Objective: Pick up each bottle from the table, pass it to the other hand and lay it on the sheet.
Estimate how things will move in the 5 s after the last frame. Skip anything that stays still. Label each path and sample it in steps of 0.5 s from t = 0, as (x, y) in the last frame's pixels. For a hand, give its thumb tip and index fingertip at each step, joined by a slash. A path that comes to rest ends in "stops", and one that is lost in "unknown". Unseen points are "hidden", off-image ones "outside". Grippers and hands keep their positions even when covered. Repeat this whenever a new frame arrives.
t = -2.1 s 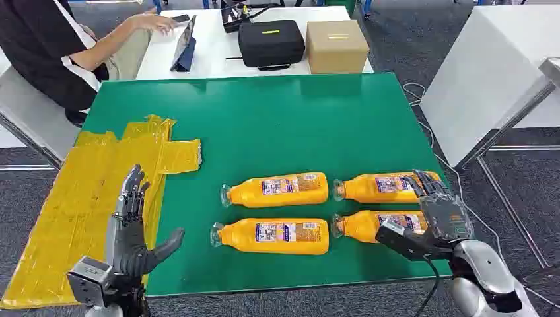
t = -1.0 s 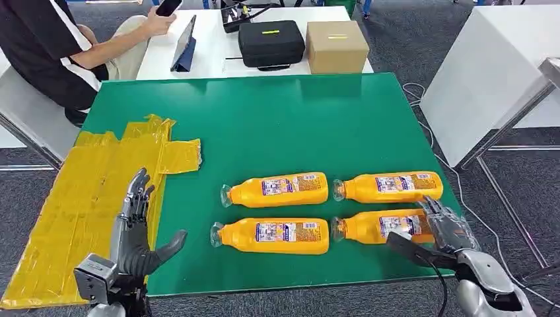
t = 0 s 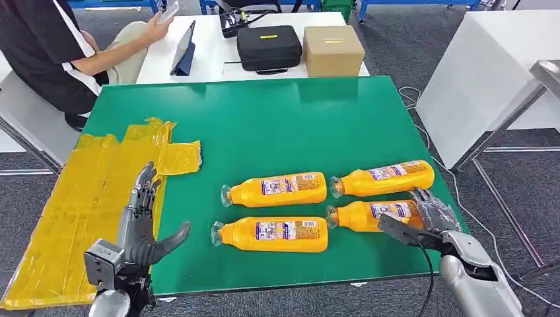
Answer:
orange detergent bottle: (385, 215) (382, 213) (372, 219) (357, 230) (364, 202) (359, 176) (325, 174) (269, 187) (241, 189) (238, 180) (236, 174)
orange detergent bottle: (271, 235) (271, 235) (271, 242) (271, 253) (272, 254) (272, 255) (272, 254) (258, 253) (247, 253) (244, 253) (242, 253)
left robot hand: (188, 223)/(151, 162) (190, 224)/(153, 162) (193, 226)/(158, 164) (194, 227)/(161, 167) (190, 227)/(154, 170) (187, 225)/(150, 170) (196, 222)/(161, 164) (221, 225)/(191, 159) (240, 221)/(212, 148) (250, 212)/(224, 133) (253, 205)/(224, 131)
right robot hand: (399, 229)/(409, 192) (397, 228)/(408, 197) (390, 235)/(400, 204) (378, 247)/(384, 211) (377, 228)/(393, 191) (353, 202)/(386, 172) (316, 200)/(352, 167) (271, 216)/(291, 171) (245, 222)/(260, 175) (234, 217)/(257, 174) (228, 213)/(256, 173)

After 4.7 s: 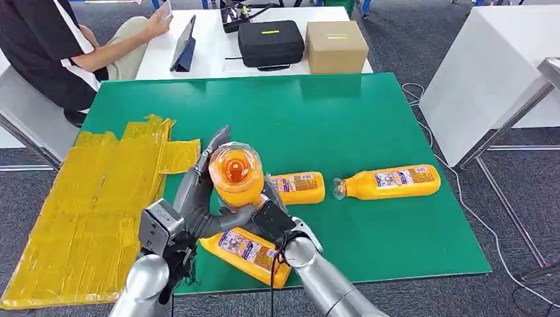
orange detergent bottle: (237, 177) (236, 171) (234, 166) (214, 167) (188, 181) (161, 197) (133, 206) (119, 208) (119, 210) (128, 211) (139, 204)
left robot hand: (255, 208)/(228, 127) (253, 202)/(221, 134) (251, 196)/(214, 141) (233, 190)/(191, 153) (209, 201)/(173, 165) (184, 216)/(158, 177) (163, 220)/(147, 179) (153, 219)/(146, 180) (152, 220)/(148, 183) (159, 222)/(153, 185) (165, 226)/(157, 182)
right robot hand: (229, 215)/(256, 174) (228, 213)/(255, 172) (226, 211)/(254, 170) (225, 212)/(246, 150) (264, 213)/(291, 151) (312, 215)/(350, 160) (335, 213)/(377, 160) (335, 209)/(376, 156) (333, 208)/(373, 155) (329, 210)/(367, 156) (328, 212)/(363, 158)
person's right hand: (163, 8)/(172, 16) (160, 7)/(171, 15) (158, 6)/(170, 15) (160, 7)/(171, 16) (161, 8)/(174, 20) (162, 10)/(177, 26) (161, 18)/(179, 32) (160, 27)/(171, 36) (158, 29)/(164, 40) stops

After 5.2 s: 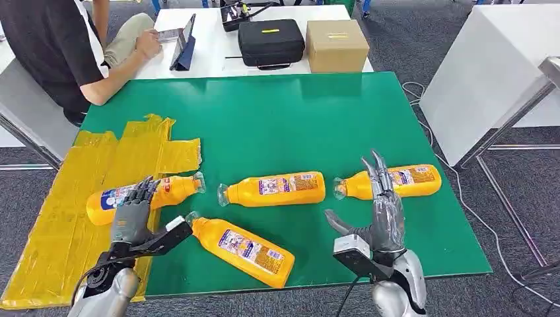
left robot hand: (166, 228)/(157, 180) (169, 228)/(160, 179) (172, 225)/(159, 176) (173, 217)/(153, 169) (175, 211)/(150, 164) (180, 210)/(151, 163) (188, 212)/(149, 167) (196, 215)/(147, 170) (198, 214)/(152, 169) (196, 217)/(153, 167) (190, 227)/(145, 163)
right robot hand: (328, 212)/(363, 158) (325, 219)/(357, 166) (334, 220)/(365, 169) (352, 213)/(383, 165) (367, 207)/(398, 159) (383, 204)/(409, 154) (412, 206)/(424, 155) (440, 208)/(440, 156) (436, 204)/(438, 155) (428, 202)/(432, 156) (415, 204)/(420, 160)

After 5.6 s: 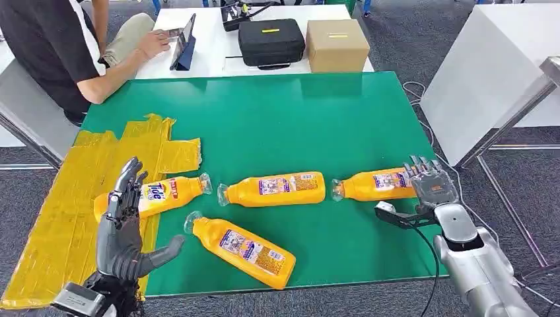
orange detergent bottle: (150, 198) (150, 198) (150, 198) (151, 198) (152, 198) (152, 198) (152, 198) (152, 198) (151, 195) (151, 143) (173, 71)
orange detergent bottle: (387, 184) (387, 183) (387, 183) (386, 183) (385, 184) (383, 184) (382, 181) (381, 178) (373, 164) (362, 144) (346, 142)
left robot hand: (182, 238)/(136, 158) (183, 237)/(140, 159) (186, 236)/(145, 159) (191, 232)/(152, 159) (195, 233)/(158, 159) (198, 234)/(164, 160) (199, 234)/(165, 161) (201, 235)/(167, 163) (197, 233)/(160, 166) (191, 235)/(150, 173) (195, 239)/(156, 173)
right robot hand: (400, 207)/(405, 165) (397, 204)/(403, 165) (396, 201)/(401, 165) (395, 199)/(400, 162) (394, 198)/(399, 166) (394, 198)/(398, 170) (392, 197)/(400, 169) (391, 196)/(402, 168) (382, 187)/(397, 158) (362, 174)/(387, 143) (337, 175)/(373, 143)
person's right hand: (163, 31)/(170, 37) (163, 32)/(170, 37) (164, 33)/(171, 38) (165, 34)/(172, 39) (166, 35)/(173, 40) (162, 48)/(172, 50) (140, 102)/(166, 95) (119, 156)/(160, 140) (99, 201)/(138, 191) (118, 150)/(142, 158) (160, 76)/(178, 89)

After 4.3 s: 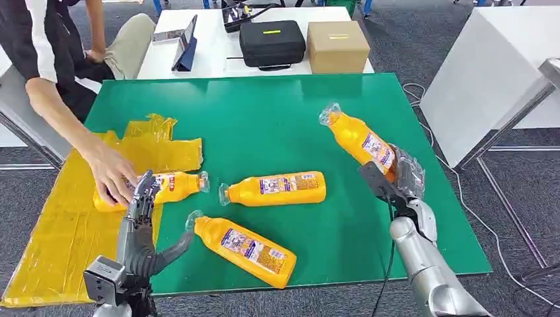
orange detergent bottle: (149, 190) (155, 72) (200, 69) stops
orange detergent bottle: (366, 146) (355, 140) (333, 144) (266, 163) (251, 169) (239, 176) (227, 190) (226, 196) (225, 198) (223, 199) (214, 202)
left robot hand: (192, 232)/(150, 172) (190, 239)/(150, 175) (202, 238)/(166, 171) (241, 241)/(218, 163) (249, 231)/(220, 162) (255, 222)/(223, 158) (255, 221)/(235, 141) (254, 223)/(236, 142) (253, 224)/(242, 161) (250, 225)/(243, 176) (234, 226)/(226, 177)
right robot hand: (372, 175)/(390, 145) (348, 173)/(382, 139) (319, 178)/(358, 149) (262, 196)/(295, 157) (252, 204)/(278, 160) (243, 213)/(263, 165) (235, 222)/(252, 178) (233, 224)/(250, 183) (233, 225)/(251, 184) (238, 226)/(258, 184) (261, 230)/(291, 174)
person's right hand: (101, 200)/(130, 202) (142, 76)/(161, 91) (188, 76)/(204, 87) (155, 32)/(162, 41) (160, 32)/(168, 38) stops

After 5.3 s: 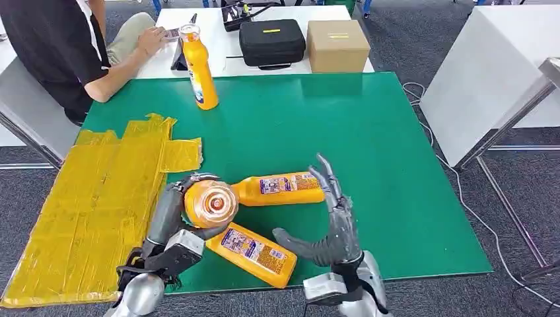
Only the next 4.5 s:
orange detergent bottle: (208, 204) (181, 190) (157, 183) (146, 186) (134, 188) (135, 183) (148, 172) (156, 173) (166, 174) (176, 175)
left robot hand: (225, 227)/(216, 177) (194, 213)/(191, 163) (179, 200)/(179, 157) (170, 201)/(165, 159) (160, 203)/(151, 161) (154, 202)/(142, 160) (156, 197)/(144, 158) (161, 199)/(144, 160) (166, 205)/(136, 158) (171, 212)/(128, 155)
right robot hand: (276, 232)/(312, 168) (289, 244)/(325, 170) (286, 246)/(318, 169) (284, 244)/(315, 168) (283, 241)/(312, 167) (281, 240)/(310, 167) (280, 238)/(307, 166) (274, 239)/(300, 168) (264, 252)/(285, 182) (253, 265)/(271, 197)

